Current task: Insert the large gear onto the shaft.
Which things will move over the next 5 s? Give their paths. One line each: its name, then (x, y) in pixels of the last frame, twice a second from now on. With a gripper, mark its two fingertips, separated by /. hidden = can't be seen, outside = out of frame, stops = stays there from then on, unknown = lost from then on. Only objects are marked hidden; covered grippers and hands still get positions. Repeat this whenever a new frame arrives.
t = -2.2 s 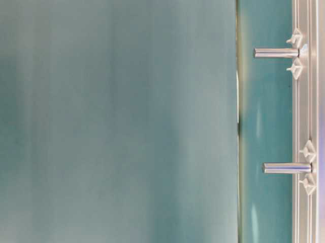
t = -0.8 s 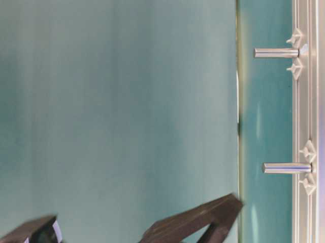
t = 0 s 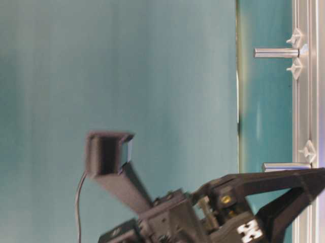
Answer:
large blue gear: hidden hidden hidden hidden hidden hidden hidden hidden hidden (324, 181) (310, 150)
robot's left gripper: (311, 173)/(314, 174) outside outside outside outside outside outside outside outside outside (278, 143)/(317, 158)

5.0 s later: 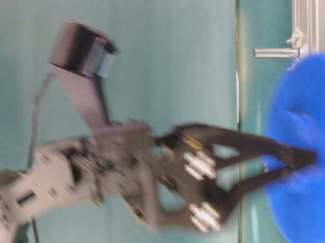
large blue gear: (311, 151) (280, 119) (250, 88) (220, 57) (231, 54) (243, 52) (250, 52) (247, 55) (257, 46) (257, 50) (256, 54)
robot's left gripper: (282, 145)/(322, 162) (204, 98)/(220, 99) (173, 75)/(184, 72) (183, 53)/(196, 46) (208, 51)/(225, 43) (222, 47)/(241, 38) (217, 56)/(234, 46) (219, 53)/(235, 43) (226, 44)/(245, 32) (230, 64)/(248, 53) (227, 61)/(245, 50)

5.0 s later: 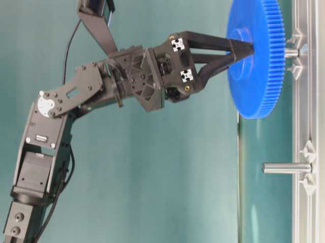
large blue gear: (256, 54) (256, 53) (257, 53) (280, 53) (290, 53) stops
robot's left gripper: (227, 61)/(245, 50) (226, 52)/(244, 40) (226, 51)/(244, 39) (223, 52)/(244, 39) (202, 40)/(219, 25) (203, 36)/(220, 21) (204, 38)/(221, 23) (186, 42)/(200, 27) (175, 43)/(186, 28) (163, 46)/(171, 32) (159, 47)/(166, 33)

